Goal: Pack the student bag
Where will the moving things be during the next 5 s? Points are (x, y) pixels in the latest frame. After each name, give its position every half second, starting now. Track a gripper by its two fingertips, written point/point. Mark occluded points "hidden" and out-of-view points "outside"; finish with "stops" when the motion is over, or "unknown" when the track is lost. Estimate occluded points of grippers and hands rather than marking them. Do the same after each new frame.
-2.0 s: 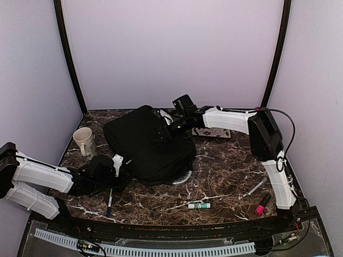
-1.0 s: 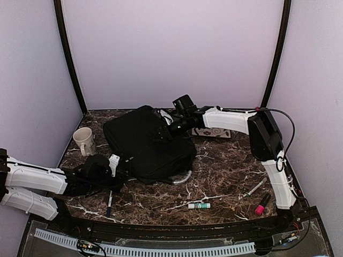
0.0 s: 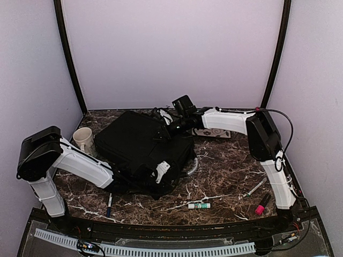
black backpack: (145, 149) (145, 149) (145, 148) (145, 147) (145, 147) (145, 145) (147, 143) stops
left gripper: (174, 185)/(171, 188) (171, 192)/(168, 195) (174, 180)/(172, 184) (185, 171)/(183, 175) (187, 171)/(185, 175) (186, 170)/(184, 174) (185, 165)/(183, 169) (184, 162)/(182, 166) (183, 162)/(181, 165) (183, 162)/(181, 166) (180, 164)/(177, 168)
right gripper: (155, 138)/(158, 140) (172, 140)/(175, 142) (181, 150)/(184, 154) (183, 156)/(186, 159) (190, 151)/(195, 155) (198, 148)/(207, 152) (201, 158)/(210, 162) (194, 167)/(202, 171) (187, 169)/(192, 173) (186, 169)/(191, 173) (188, 166)/(193, 170)

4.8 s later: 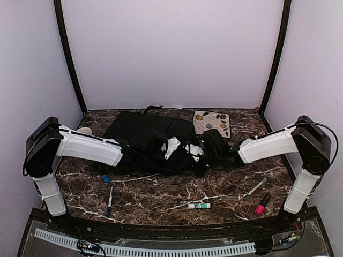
black backpack: (147, 142) (147, 143) (147, 147) (147, 150) (146, 152) (146, 153) stops
left gripper: (182, 162)/(180, 166) (176, 168)/(173, 172) (166, 172)/(163, 176) (166, 173)/(163, 177) (169, 172)/(165, 176) (175, 171)/(171, 175) (175, 171)/(171, 175) (171, 172)/(168, 176) (168, 174)/(165, 177) (165, 175)/(162, 179) (159, 169)/(155, 173)
right gripper: (186, 169)/(192, 173) (193, 161)/(196, 164) (199, 157)/(202, 160) (197, 160)/(200, 163) (192, 166)/(195, 169) (190, 169)/(193, 171) (192, 165)/(196, 168) (195, 158)/(199, 161) (197, 151)/(203, 154) (199, 144)/(206, 147) (205, 180)/(211, 183)

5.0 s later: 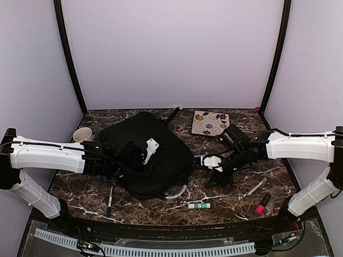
green and white glue stick: (199, 206) (199, 206) (200, 203) (202, 199) (201, 193) (197, 178) (198, 157) (189, 137) hidden hidden hidden
left gripper: (158, 168)/(154, 172) (153, 167)/(149, 171) (148, 165)/(143, 171) (147, 164)/(140, 172) (149, 157)/(142, 165) (146, 144)/(143, 147) (148, 156)/(144, 159) (147, 144)/(144, 147) (149, 138)/(147, 141) (144, 144)/(142, 146) (143, 146)/(140, 149)
right gripper: (205, 184)/(211, 187) (204, 202)/(207, 209) (204, 200)/(206, 206) (206, 197)/(207, 203) (206, 191)/(207, 196) (205, 176)/(206, 182) (206, 157)/(205, 162) (197, 137)/(196, 142) (168, 144)/(168, 149) (161, 151)/(162, 156) (160, 154)/(161, 159)

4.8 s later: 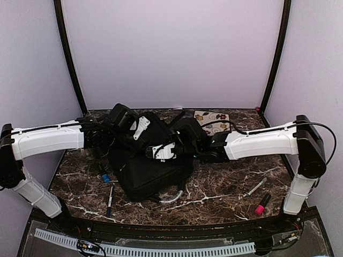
black backpack: (151, 156) (153, 158) (155, 159) (156, 159) (156, 159) (156, 159) (158, 157) stops
green and white glue stick: hidden (168, 150) hidden hidden hidden (156, 155) (157, 156) (158, 157) stops
left gripper: (141, 148)/(138, 150) (146, 142)/(144, 145) (149, 141)/(147, 143) (151, 141)/(149, 143) (152, 140)/(150, 143) (153, 139)/(150, 142) (157, 136)/(155, 138) (159, 136)/(157, 138) (158, 140)/(156, 142) stops
right gripper: (157, 156)/(158, 161) (167, 150)/(167, 155) (167, 152)/(168, 157) (163, 154)/(164, 159) (164, 152)/(166, 159) (166, 151)/(168, 159) (195, 142)/(200, 148) (229, 147)/(235, 151) (252, 171)/(259, 174) (258, 184)/(265, 187) (255, 185)/(261, 189)

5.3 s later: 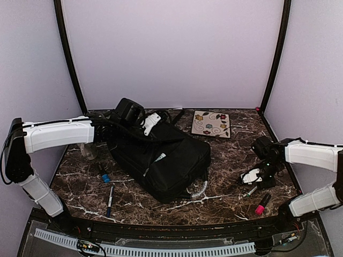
white pen with green tip: (256, 187) (255, 186) (253, 181) hidden hidden hidden (207, 198) (217, 206) (218, 208) (219, 207) (222, 204)
right gripper: (254, 186)/(260, 190) (253, 184)/(257, 187) (251, 179)/(253, 183) (225, 165)/(227, 169) (192, 154)/(195, 157) (178, 163)/(183, 166) (169, 162)/(176, 166) (191, 174)/(199, 175) (220, 199)/(229, 197) (217, 208)/(226, 205) (219, 207)/(225, 204)

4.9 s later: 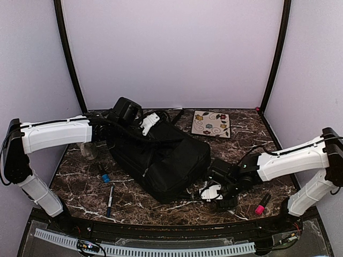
black backpack: (160, 158) (160, 158) (160, 158) (160, 158) (160, 158) (159, 158) (158, 157) (158, 157) (157, 157) (157, 157) (154, 154)
white pen with green tip: (222, 205) (227, 198) (224, 192) (207, 169) (190, 151) (176, 154) (173, 155) (171, 156) (166, 154) (158, 150) (153, 150)
right gripper: (218, 208)/(225, 205) (226, 200)/(229, 197) (224, 194)/(226, 191) (209, 172)/(211, 168) (192, 153)/(194, 149) (180, 155)/(181, 151) (181, 157)/(184, 152) (183, 159)/(186, 154) (176, 156)/(179, 152) (160, 150)/(162, 148) (156, 147)/(158, 145)

